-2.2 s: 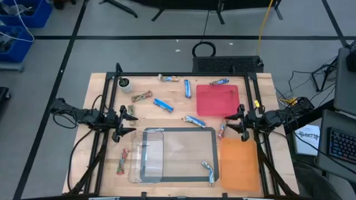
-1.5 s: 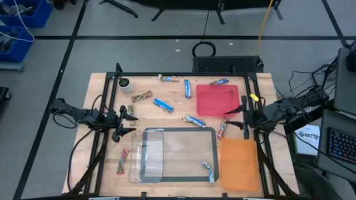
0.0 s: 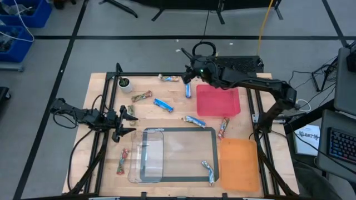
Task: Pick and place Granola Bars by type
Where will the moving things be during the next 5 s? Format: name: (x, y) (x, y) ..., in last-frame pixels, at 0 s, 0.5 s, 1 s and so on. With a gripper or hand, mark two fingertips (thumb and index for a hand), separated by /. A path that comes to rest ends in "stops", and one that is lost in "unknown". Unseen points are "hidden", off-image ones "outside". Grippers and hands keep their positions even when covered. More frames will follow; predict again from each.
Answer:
robot's right gripper: (186, 66)/(191, 62) (181, 65)/(188, 62) (185, 61)/(191, 60) (180, 68)/(187, 67) (180, 78)/(186, 75) (184, 78)/(190, 76) (185, 79)/(190, 77) (185, 86)/(190, 83) (185, 89)/(188, 87) (186, 89)/(187, 88) (185, 82)/(185, 82)

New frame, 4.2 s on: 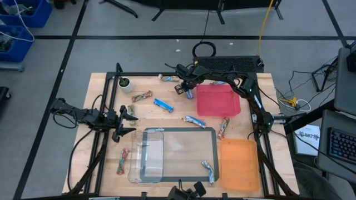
bright blue granola bar: (187, 90) (188, 89) (187, 80) (198, 77) (219, 75) (234, 79) (233, 88) (230, 94) (230, 100) (230, 103) (229, 104)
robot's right gripper: (186, 89)/(188, 88) (187, 88)/(188, 88) (186, 79)/(186, 79) (197, 76)/(197, 75) (218, 73)/(218, 73) (235, 77)/(235, 77) (233, 87)/(233, 87) (229, 92)/(229, 91) (229, 98)/(229, 98) (229, 101)/(229, 101) (227, 102)/(229, 101)

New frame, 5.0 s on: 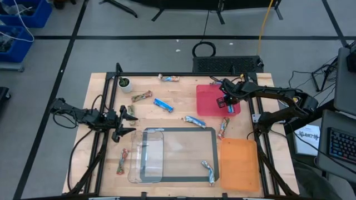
robot's right gripper: (227, 102)/(229, 101) (225, 102)/(230, 100) (218, 90)/(223, 87) (213, 77)/(219, 72) (211, 77)/(215, 70) (208, 79)/(212, 71) (207, 81)/(211, 72) (206, 84)/(209, 76) (202, 85)/(203, 76) (204, 74)/(208, 66) (217, 57)/(221, 50)

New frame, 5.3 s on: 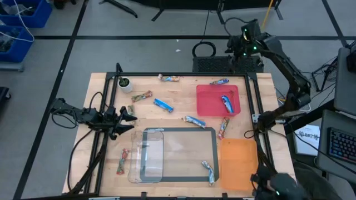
operator's hand: outside outside outside (247, 186)/(254, 169) (242, 186)/(248, 170) (239, 187)/(246, 171) (238, 188)/(244, 172) (238, 188)/(244, 171) stops
robot's right gripper: (222, 61)/(224, 53) (221, 66)/(223, 59) (222, 69)/(223, 63) (223, 77)/(223, 70) (226, 81)/(225, 74) (226, 85)/(224, 78) (226, 87)/(224, 80) (224, 86)/(222, 79) stops

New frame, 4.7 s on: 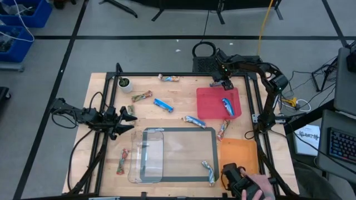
blue and silver granola bar: (219, 83) (219, 83) (220, 80) (219, 72) (221, 68) (220, 77) (219, 89) (217, 100) (217, 105) stops
operator's hand: (236, 186)/(242, 170) (235, 186)/(241, 172) (237, 186)/(243, 173) (242, 190)/(248, 177) (253, 199)/(260, 191) outside outside outside outside outside outside
robot's right gripper: (223, 85)/(221, 79) (222, 85)/(221, 80) (222, 82)/(222, 81) (221, 70)/(221, 69) (226, 65)/(226, 65) (225, 79)/(225, 79) (220, 91)/(221, 91) (220, 101)/(220, 101) (220, 108)/(220, 108) (214, 107)/(218, 105) (213, 101)/(219, 98)

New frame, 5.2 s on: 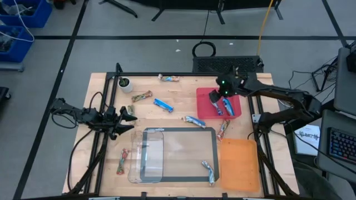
robot's right gripper: (210, 95)/(217, 91) (198, 73)/(204, 68) (185, 63)/(190, 56) (172, 66)/(177, 58) (164, 77)/(168, 69) (160, 89)/(164, 81) (160, 96)/(164, 89) (161, 102)/(165, 96) (163, 108)/(167, 101) stops

